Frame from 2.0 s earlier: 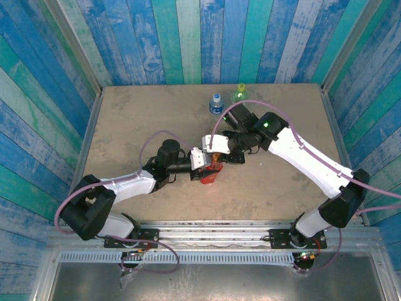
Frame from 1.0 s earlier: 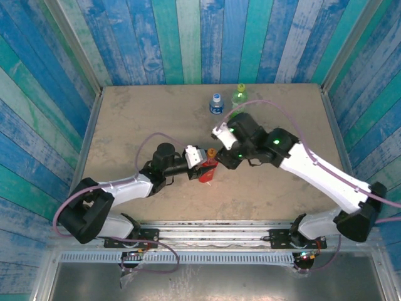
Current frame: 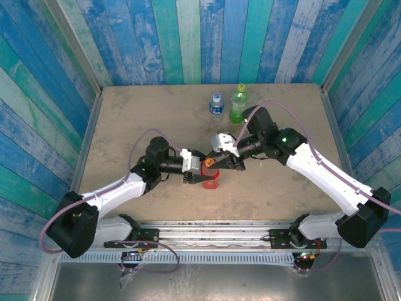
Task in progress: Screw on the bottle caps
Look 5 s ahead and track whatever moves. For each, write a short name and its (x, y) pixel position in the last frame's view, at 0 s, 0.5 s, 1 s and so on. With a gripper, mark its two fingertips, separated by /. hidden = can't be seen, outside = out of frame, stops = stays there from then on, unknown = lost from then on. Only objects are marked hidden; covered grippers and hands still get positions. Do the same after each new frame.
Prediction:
red bottle with orange cap: (211, 174) (208, 161) (205, 147) (204, 143) (205, 152) (207, 162) (207, 159) (204, 144) (205, 151) (207, 163) (207, 160)
orange bottle cap: (210, 162) (206, 147) (202, 131) (201, 126) (203, 137) (204, 147) (204, 143) (203, 125) (203, 137) (206, 150) (206, 146)
robot's left gripper: (216, 163)/(215, 178) (212, 148)/(216, 162) (202, 127)/(211, 137) (204, 132)/(211, 144) (212, 152)/(212, 167) (212, 154)/(212, 169) (209, 141)/(213, 154) (199, 126)/(208, 134) (205, 136)/(211, 149) (211, 151)/(212, 166) (210, 144)/(212, 158)
robot's right gripper: (209, 167)/(207, 159) (207, 153)/(208, 146) (200, 127)/(206, 123) (211, 138)/(218, 127) (206, 151)/(208, 138) (205, 158)/(204, 149) (202, 144)/(204, 137) (196, 124)/(202, 119) (205, 142)/(211, 128) (202, 156)/(203, 145) (201, 149)/(203, 141)

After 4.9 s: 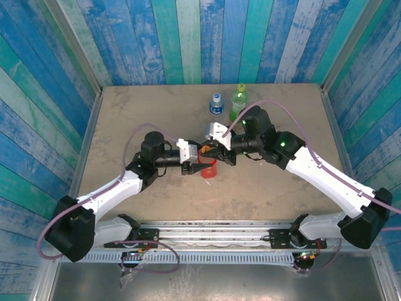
red bottle with orange cap: (207, 163) (207, 150) (207, 146) (209, 157) (211, 156) (211, 143) (212, 148) (213, 162) (214, 160) stops
orange bottle cap: (206, 149) (208, 133) (209, 130) (211, 143) (212, 141) (213, 126) (216, 132) (217, 149) (217, 145) (217, 142) (214, 144)
robot's left gripper: (211, 150)/(212, 164) (206, 126)/(214, 135) (206, 130)/(213, 141) (215, 149)/(216, 163) (216, 150)/(216, 163) (210, 128)/(218, 138) (212, 133)/(218, 144) (219, 153)/(219, 166) (220, 154)/(219, 167) (217, 140)/(220, 153) (206, 125)/(214, 134)
robot's right gripper: (202, 154)/(203, 147) (204, 123)/(209, 119) (212, 132)/(220, 123) (210, 151)/(212, 137) (209, 153)/(210, 146) (210, 126)/(216, 123) (222, 132)/(230, 121) (218, 152)/(219, 140) (216, 157)/(215, 147) (214, 143)/(216, 137) (207, 125)/(214, 121)

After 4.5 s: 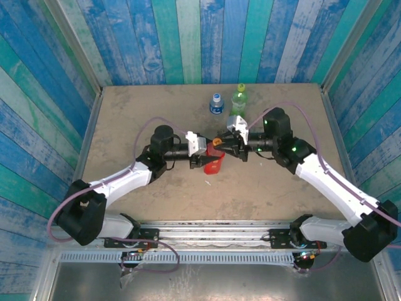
red bottle with orange cap: (214, 157) (212, 159) (210, 161) (209, 156) (207, 142) (209, 153) (210, 163) (210, 166) (210, 162) (210, 147) (207, 154)
orange bottle cap: (217, 142) (214, 144) (212, 147) (210, 141) (207, 125) (211, 138) (213, 149) (211, 152) (211, 147) (211, 131) (213, 141)
robot's left gripper: (218, 145)/(220, 157) (206, 125)/(214, 134) (212, 142)/(214, 154) (215, 152)/(214, 165) (208, 129)/(214, 139) (205, 128)/(211, 137) (216, 152)/(215, 165) (216, 156)/(214, 169) (216, 154)/(214, 167) (210, 130)/(216, 139) (211, 139)/(215, 150)
robot's right gripper: (215, 147)/(216, 140) (207, 125)/(213, 122) (212, 143)/(218, 129) (209, 154)/(210, 147) (205, 129)/(210, 125) (203, 127)/(211, 121) (213, 154)/(216, 139) (211, 160)/(211, 149) (209, 156)/(209, 149) (208, 129)/(214, 126) (213, 144)/(221, 131)

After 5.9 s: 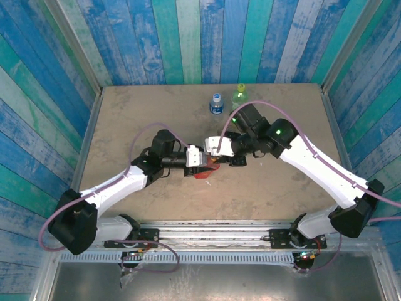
red bottle with orange cap: (207, 166) (205, 163) (203, 159) (203, 160) (204, 165) (205, 169) (203, 168) (198, 170) (201, 167) (203, 164) (206, 162)
orange bottle cap: (216, 156) (214, 153) (213, 149) hidden hidden hidden (212, 158) (210, 159) (208, 154) (205, 150) (207, 148)
robot's left gripper: (214, 156)/(215, 168) (212, 149)/(214, 160) (209, 146)/(212, 157) (212, 156)/(213, 167) (212, 158)/(213, 170) (212, 160)/(213, 171) (211, 158)/(212, 170) (206, 159)/(208, 170) (207, 146)/(209, 157) (209, 151)/(209, 163) (207, 143)/(210, 165)
robot's right gripper: (214, 162)/(213, 154) (212, 153)/(215, 146) (210, 149)/(217, 145) (220, 166)/(220, 151) (216, 166)/(213, 155) (214, 166)/(213, 158) (212, 163)/(214, 156) (208, 160)/(213, 158) (210, 162)/(219, 149) (198, 157)/(204, 145) (201, 152)/(205, 146)

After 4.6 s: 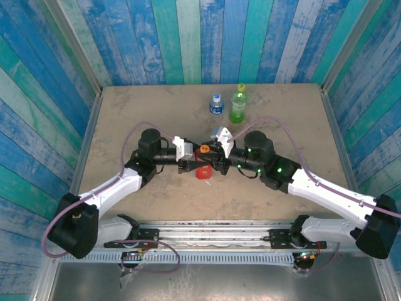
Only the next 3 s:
red bottle with orange cap: (204, 163) (206, 162) (205, 138) (204, 135) stops
orange bottle cap: (205, 149) (207, 147) (206, 122) (204, 119) stops
robot's left gripper: (209, 151)/(209, 163) (204, 139)/(210, 163) (175, 144)/(191, 159) (168, 144)/(187, 155) (141, 132)/(163, 137) (126, 137)/(147, 135) (126, 135)/(146, 134)
robot's right gripper: (198, 155)/(202, 146) (203, 149)/(207, 143) (200, 124)/(206, 120) (195, 121)/(206, 114) (247, 119)/(270, 111) (271, 140)/(293, 138) (269, 137)/(291, 135)

